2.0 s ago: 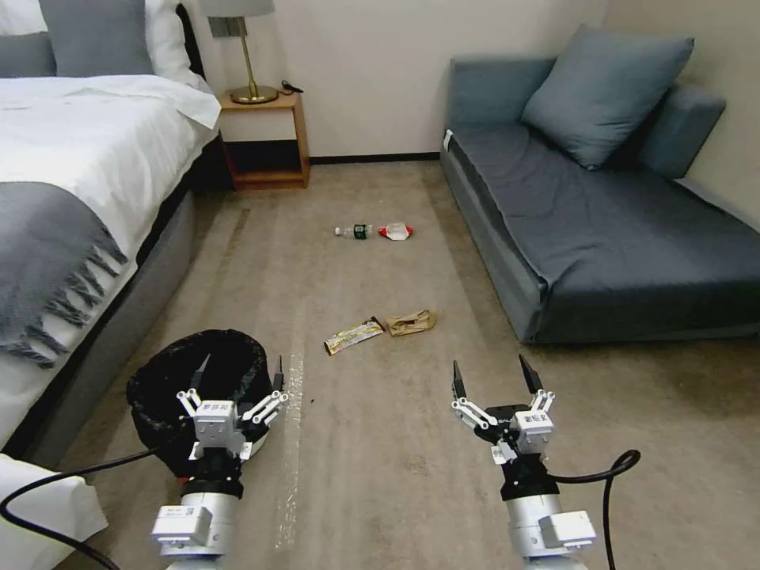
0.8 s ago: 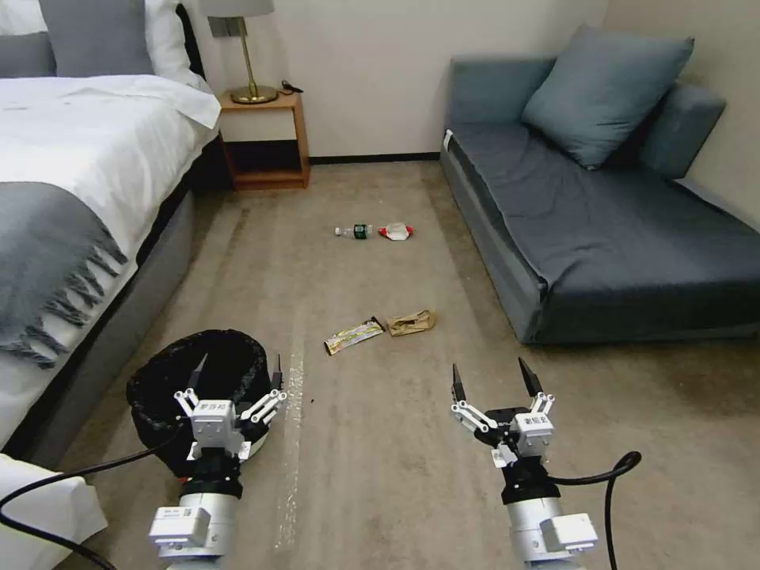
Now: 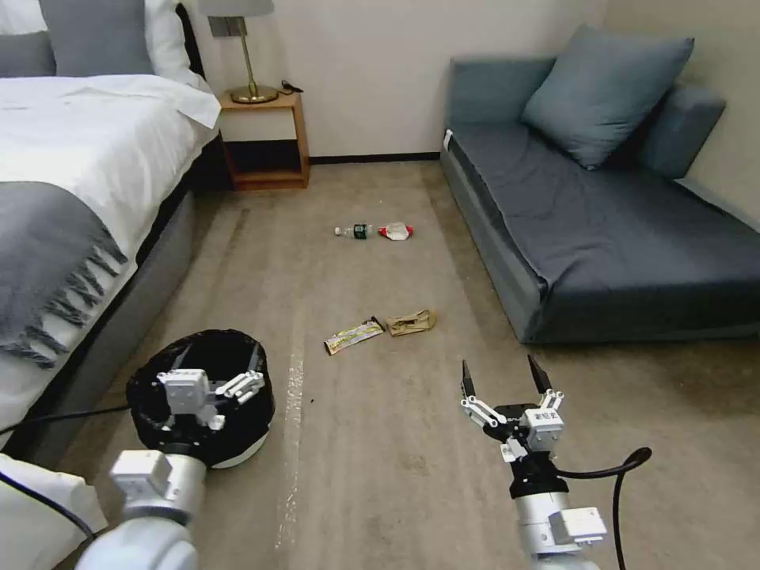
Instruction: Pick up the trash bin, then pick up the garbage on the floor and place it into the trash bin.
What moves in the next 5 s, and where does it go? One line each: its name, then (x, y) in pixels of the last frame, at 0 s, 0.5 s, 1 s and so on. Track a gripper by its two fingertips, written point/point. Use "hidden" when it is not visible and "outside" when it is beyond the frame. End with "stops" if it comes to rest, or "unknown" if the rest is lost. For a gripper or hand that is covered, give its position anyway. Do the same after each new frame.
trash bin with black liner: (202, 401) (202, 401) (202, 401) (202, 401) (202, 401) (202, 401) (202, 402) (205, 403) (208, 402) (221, 396) (245, 382)
robot's left gripper: (197, 348)/(260, 347) (129, 334)/(191, 337) (84, 333)/(144, 337) (88, 376)/(143, 380) (112, 382)/(163, 385) (127, 380)/(175, 379) (140, 383)/(170, 381) (155, 382)/(161, 381) (158, 383)/(162, 382) (169, 361)/(171, 361) (197, 359)/(199, 359)
robot's right gripper: (530, 359)/(466, 364) (534, 358)/(469, 362) (538, 355)/(473, 359) (544, 355)/(478, 358) (545, 356)/(479, 358) (549, 356)/(482, 358) (551, 355)/(483, 357) (554, 353)/(485, 356) (555, 354)/(484, 357) (551, 359)/(482, 362) (538, 373)/(473, 377)

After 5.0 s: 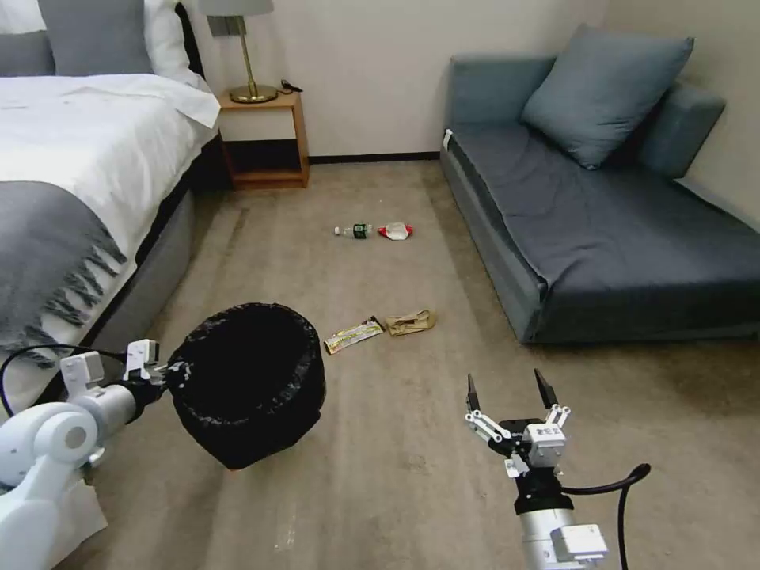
trash bin with black liner: (247, 381) (243, 390) (237, 391) (230, 388) (225, 385) (222, 384) (222, 384) (222, 384) (224, 386) stops
brown paper wrapper: (411, 323) (411, 324) (411, 328) (412, 335) (413, 345) (414, 357) (415, 376) (417, 398) (417, 413) (419, 423) (419, 423)
yellow and silver wrapper: (354, 336) (353, 337) (353, 341) (353, 348) (352, 359) (352, 371) (349, 391) (348, 415) (346, 432) (346, 443) (346, 443)
red and white wrapper: (395, 232) (395, 232) (396, 234) (396, 239) (397, 244) (397, 250) (397, 260) (397, 271) (398, 279) stops
robot's left gripper: (199, 361)/(201, 360) (192, 373)/(194, 373) (187, 371)/(189, 371) (178, 369)/(181, 369) (173, 367)/(176, 367) (171, 366)/(173, 365) (171, 366)/(173, 365) (172, 367)/(174, 366) (173, 367)/(175, 367) (177, 372)/(179, 371) (173, 374)/(176, 374)
robot's right gripper: (536, 374)/(471, 378) (523, 378)/(460, 385) (520, 379)/(458, 385) (518, 379)/(456, 386) (516, 380)/(455, 387) (513, 381)/(452, 389) (510, 384)/(450, 393) (505, 385)/(447, 395) (497, 384)/(441, 395) (474, 396)/(436, 431) (448, 395)/(432, 438)

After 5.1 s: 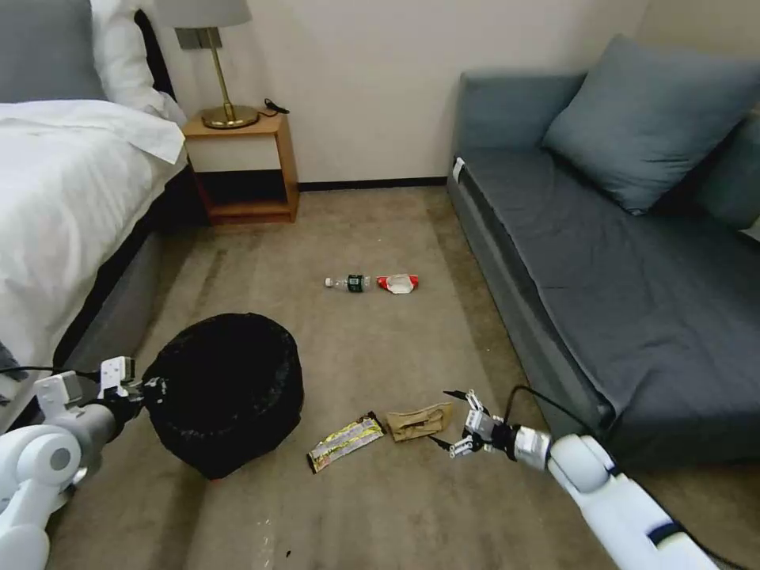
trash bin with black liner: (223, 392) (219, 400) (211, 401) (209, 399) (216, 400) (241, 404) (262, 415) (276, 428) (291, 441) (271, 434) (228, 413)
brown paper wrapper: (419, 423) (419, 423) (419, 423) (420, 422) (421, 407) (400, 365) (371, 366) (345, 401) (319, 436) (285, 438) (244, 418)
robot's left gripper: (171, 376)/(173, 375) (167, 384)/(169, 383) (156, 383)/(158, 382) (154, 383)/(156, 382) (162, 384)/(164, 383) (188, 385)/(190, 384) (237, 400)/(239, 400) (259, 423)/(262, 422) (258, 419)/(260, 419) (216, 403)/(218, 402) (171, 391)/(173, 391)
robot's right gripper: (445, 393)/(431, 436) (428, 386)/(424, 428) (413, 396)/(410, 429) (409, 413)/(408, 423) (415, 408)/(415, 408) (409, 353)/(408, 353) (330, 332)/(330, 332) (266, 371)/(265, 372) (289, 364)/(267, 392) (375, 341)/(334, 382) (410, 369)/(372, 404)

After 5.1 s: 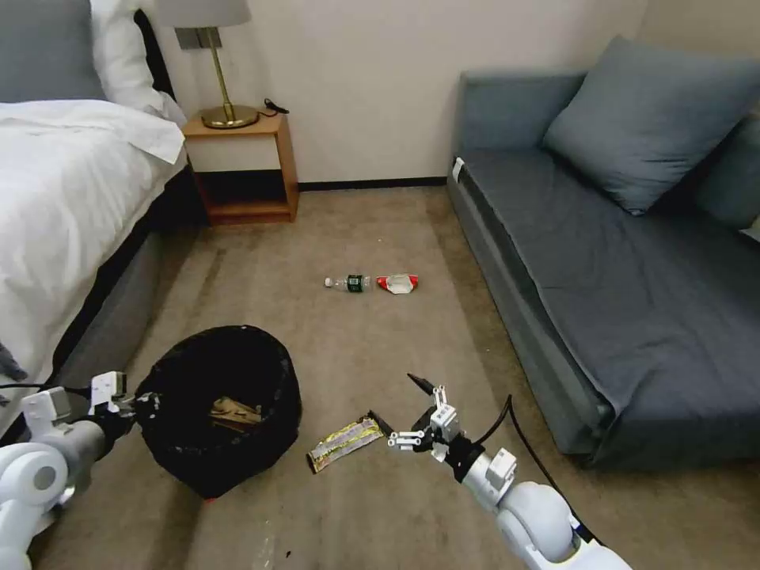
trash bin with black liner: (220, 409) (216, 406) (217, 410) (215, 415) (214, 416) (213, 416) (214, 416) (224, 419) (243, 426) (260, 434) (267, 440)
brown paper wrapper: (236, 414) (232, 412) (233, 416) (231, 421) (230, 422) (230, 422) (231, 422) (239, 425) (257, 431) (274, 438) (282, 443)
yellow and silver wrapper: (346, 443) (344, 468) (342, 479) (342, 480) (342, 477) (341, 473) (344, 465) (359, 437) (349, 386) (300, 363) (238, 375)
red and white wrapper: (398, 284) (398, 294) stops
robot's left gripper: (167, 390)/(169, 389) (162, 387)/(164, 386) (164, 392)/(166, 391) (160, 396)/(162, 395) (158, 399)/(160, 399) (157, 397)/(160, 397) (158, 398)/(160, 398) (170, 401)/(172, 401) (187, 404)/(189, 403) (209, 412)/(211, 411) (217, 416)/(219, 415)
robot's right gripper: (410, 376)/(373, 412) (408, 396)/(376, 436) (390, 429)/(376, 477) (375, 424)/(372, 468) (352, 442)/(352, 487) (356, 460)/(356, 487) (357, 465)/(357, 467) (374, 437)/(374, 438) (394, 385)/(394, 385) (322, 391)/(321, 391) (265, 391)/(265, 391)

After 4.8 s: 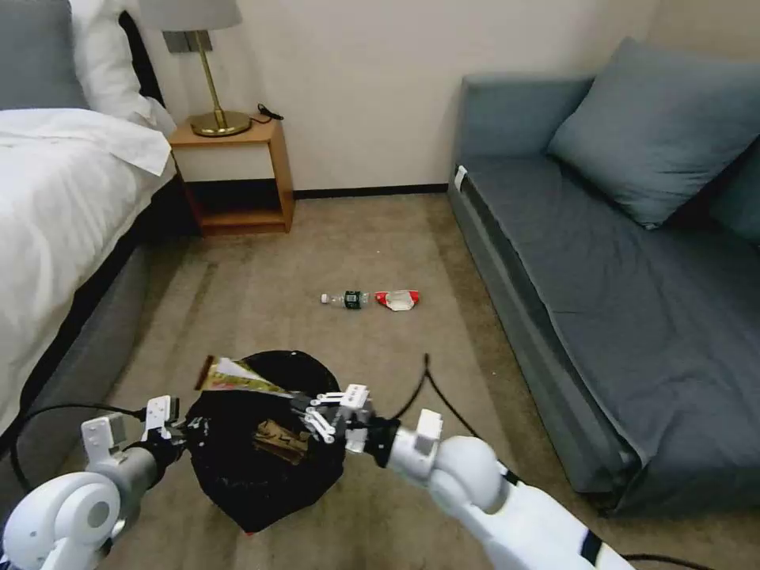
trash bin with black liner: (266, 438) (268, 443) (266, 440) (256, 435) (249, 430) (246, 426) (242, 424) (240, 424) (237, 424) stops
brown paper wrapper: (281, 442) (284, 445) (282, 443) (271, 438) (264, 434) (260, 431) (256, 429) stops
yellow and silver wrapper: (243, 380) (230, 368) (262, 400) (260, 406) (254, 404) (250, 400) (246, 398) (245, 398) (242, 398) stops
red and white wrapper: (398, 299) (398, 299) (398, 299) (398, 299) (398, 302) (399, 307) (399, 314) (400, 326) (403, 342) (404, 362) (405, 386)
robot's left gripper: (215, 414)/(217, 413) (216, 418)/(218, 417) (215, 416)/(217, 415) (206, 413)/(208, 412) (198, 409)/(200, 408) (190, 407)/(192, 406) (189, 405)/(191, 404) (188, 405)/(190, 404) (185, 404)/(187, 403) stops
robot's right gripper: (277, 396)/(277, 397) (263, 388)/(256, 397) (281, 379)/(253, 414) (361, 336)/(319, 369) (433, 350)/(390, 374) (425, 354)/(383, 379) (423, 354)/(381, 380) (420, 356)/(378, 383) (418, 358)/(377, 386) (415, 360)/(375, 389) (414, 363)/(374, 391)

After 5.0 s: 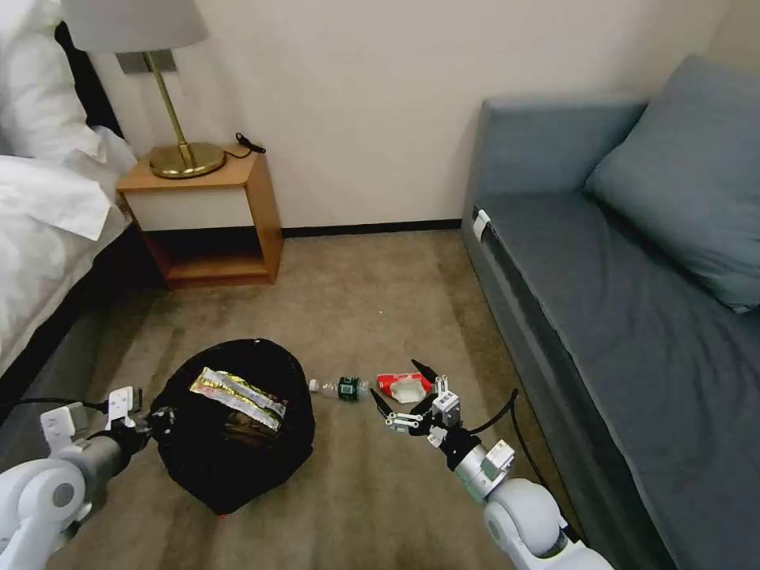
red and white wrapper: (405, 386) (407, 413) (410, 441) (411, 457) (411, 457) (411, 457) (412, 455) (416, 442) (401, 388) (329, 352) (270, 349)
robot's right gripper: (414, 363)/(374, 391) (414, 369)/(375, 399) (413, 384)/(377, 417) (413, 417)/(390, 462) (422, 422)/(411, 466) (421, 439)/(415, 470) (417, 450)/(416, 459) (419, 445)/(419, 445) (410, 380)/(410, 381) (334, 355)/(334, 355) (267, 360)/(267, 360)

